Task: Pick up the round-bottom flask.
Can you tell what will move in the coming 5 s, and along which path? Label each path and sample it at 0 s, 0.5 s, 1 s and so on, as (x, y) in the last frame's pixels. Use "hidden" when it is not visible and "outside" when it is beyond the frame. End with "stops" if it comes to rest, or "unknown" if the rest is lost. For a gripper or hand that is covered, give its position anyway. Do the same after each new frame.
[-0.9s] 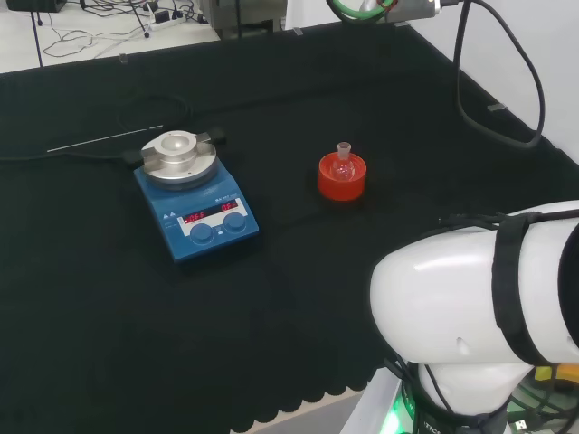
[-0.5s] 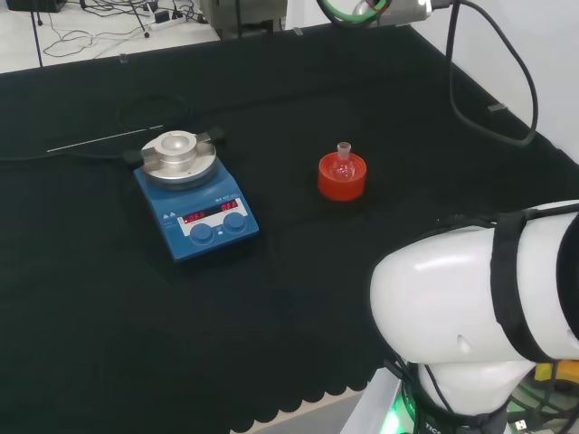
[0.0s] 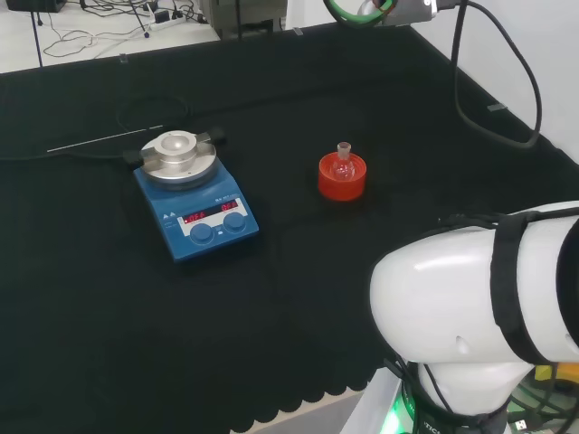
robot's hand: outside outside (348, 6) (354, 51) (351, 93) (346, 117) (348, 129) (347, 137) (348, 142) (347, 148) (348, 149)

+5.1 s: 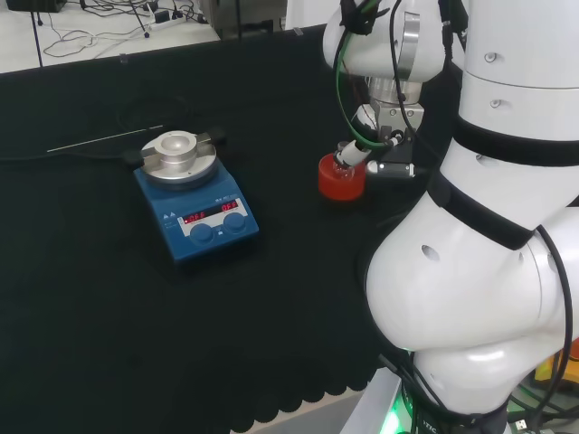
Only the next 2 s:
clear glass round-bottom flask: (343, 165) (343, 165) (343, 165) (343, 163) (341, 150)

